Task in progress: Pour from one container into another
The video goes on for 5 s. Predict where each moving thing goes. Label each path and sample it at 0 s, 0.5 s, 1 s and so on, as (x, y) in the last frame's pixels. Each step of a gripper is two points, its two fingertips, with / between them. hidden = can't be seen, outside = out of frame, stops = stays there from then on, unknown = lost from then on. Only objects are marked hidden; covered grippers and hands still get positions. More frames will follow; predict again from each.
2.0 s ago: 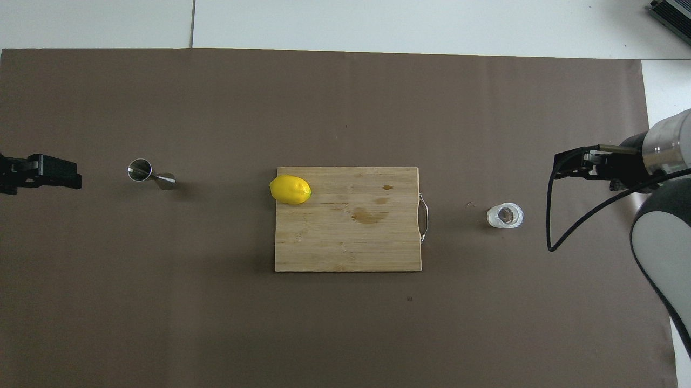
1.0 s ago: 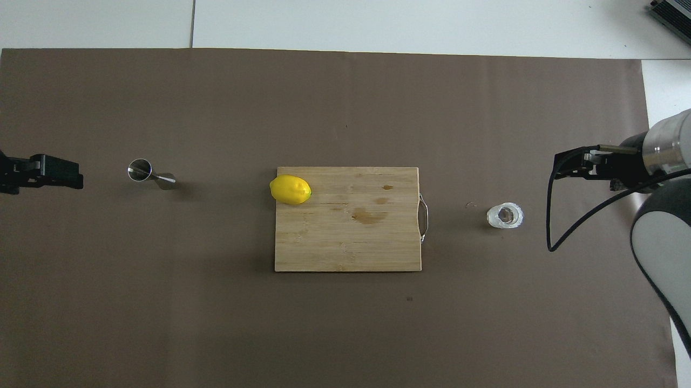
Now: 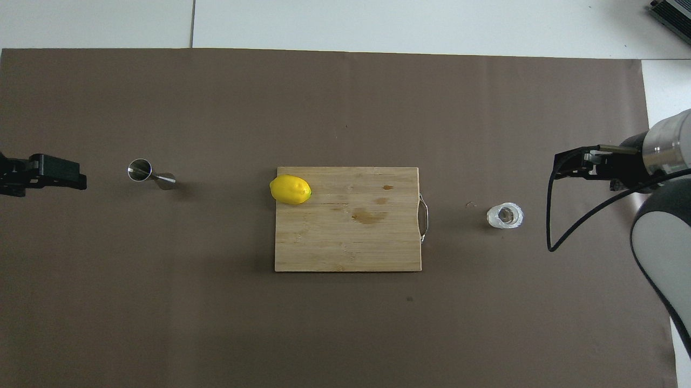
robot's left gripper: (83, 180)/(30, 190) (101, 175)/(65, 202) (116, 173)/(91, 207) (128, 168)/(112, 210) (131, 156)/(119, 198) (128, 147)/(119, 188) (133, 141)/(126, 182) (141, 148)/(133, 188) (142, 150)/(135, 187) (144, 155)/(137, 189) (144, 155)/(136, 189)

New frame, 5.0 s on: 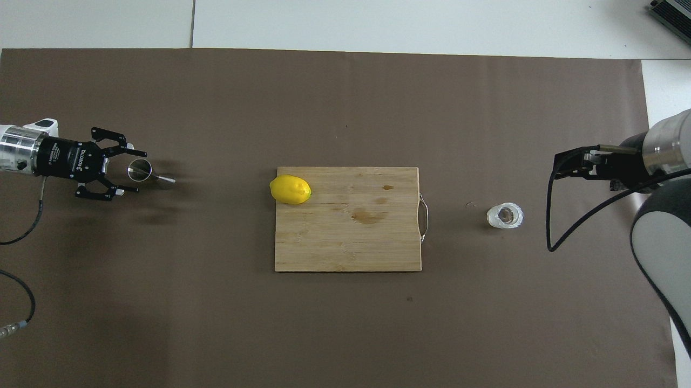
steel jigger: (150, 174) (150, 174) (150, 174) (150, 172) (150, 173) (150, 172) (152, 169) (163, 164) (191, 160) (252, 168) (313, 177)
robot's left gripper: (144, 156)/(136, 189) (145, 161)/(139, 186) (145, 159)/(140, 184) (145, 157)/(141, 181) (145, 154)/(139, 184) (146, 155)/(142, 181) (147, 157)/(143, 178) (156, 149)/(153, 171) (188, 144)/(183, 168) (246, 152)/(241, 177) (315, 161)/(312, 186)

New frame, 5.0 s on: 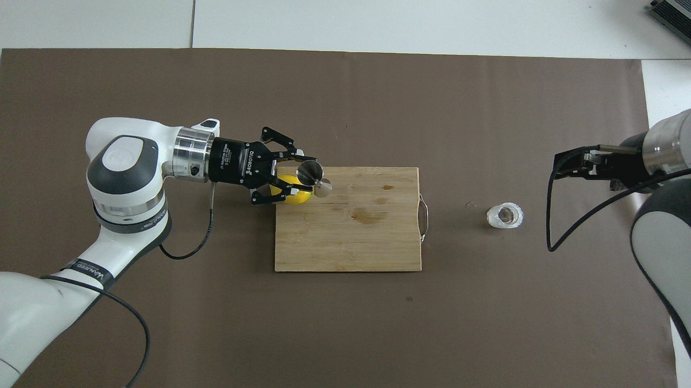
steel jigger: (313, 177) (361, 196) (379, 209) (376, 211) stops
robot's left gripper: (316, 162)/(312, 186) (369, 186)/(368, 210) (381, 195)/(380, 218) (377, 198)/(377, 221) (378, 198)/(377, 221) (376, 195)/(376, 222) (368, 183)/(368, 226) (335, 161)/(327, 203) (295, 147)/(279, 187) (267, 144)/(242, 178) (238, 149)/(202, 166)

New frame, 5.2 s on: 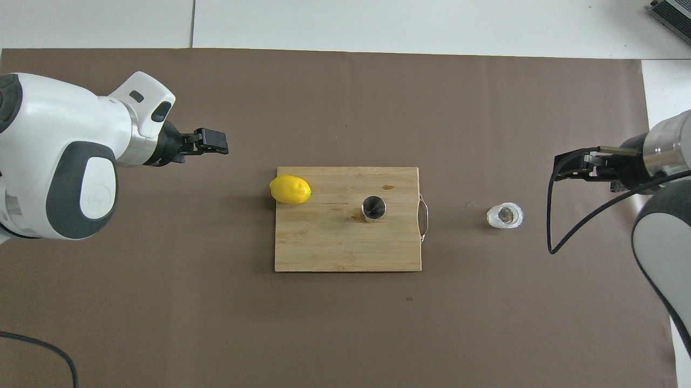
small clear glass: (504, 216) (504, 216) (504, 216) (504, 216) (504, 216) (504, 216) (504, 216) (504, 216) (502, 215) (490, 206) (470, 190)
robot's left gripper: (224, 147)/(184, 157) (164, 139)/(115, 143) (133, 143)/(79, 146) (127, 161)/(73, 164) (115, 174)/(57, 176) (114, 174)/(55, 175) stops
robot's right gripper: (611, 184)/(557, 174) (599, 174)/(548, 181) (578, 173)/(537, 196) (564, 175)/(541, 208) (544, 177)/(534, 214) (528, 187)/(524, 225) (512, 201)/(511, 237) (508, 200)/(506, 236) (500, 206)/(499, 225) (489, 198)/(488, 216) (467, 182)/(466, 202)

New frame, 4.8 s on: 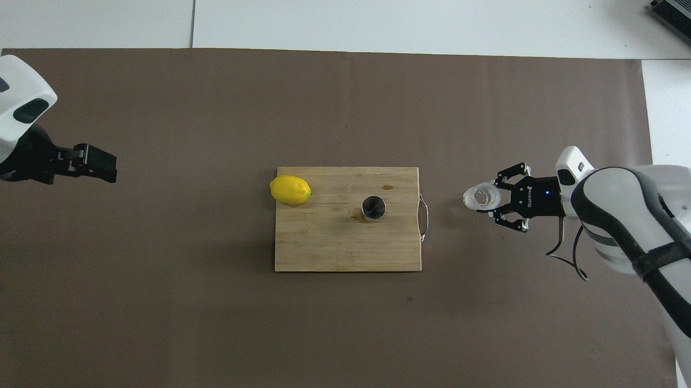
small clear glass: (482, 197) (455, 180) (428, 181) (405, 187) (389, 193) hidden hidden hidden (404, 189) stops
robot's left gripper: (109, 175)/(50, 177) (109, 175)/(50, 177) (110, 175)/(50, 177) (108, 175)/(49, 177) (93, 175)/(34, 179) (94, 176)/(35, 181) (96, 177)/(36, 180) (93, 176)/(34, 181) (92, 176)/(33, 181) (91, 176)/(32, 181) (84, 176)/(25, 182)
robot's right gripper: (479, 189)/(478, 208) (455, 172)/(453, 193) (427, 169)/(427, 191) (413, 175)/(415, 197) (400, 179)/(403, 201) (399, 174)/(403, 196) (395, 172)/(402, 194) (397, 173)/(405, 194) (398, 177)/(407, 198) stops

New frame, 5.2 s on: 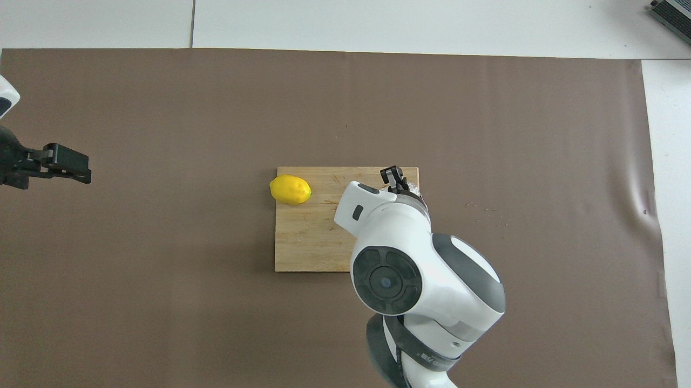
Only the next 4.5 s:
small clear glass: (407, 194) hidden (422, 191) (473, 189) (510, 199) (522, 209) stops
robot's right gripper: (402, 181)/(409, 202) (410, 179)/(414, 202) (434, 175)/(435, 198) (477, 181)/(476, 202) (510, 191)/(510, 211) (520, 201)/(521, 220) (529, 184)/(530, 222) (557, 174)/(547, 214) (573, 156)/(543, 190) (594, 160)/(543, 168)

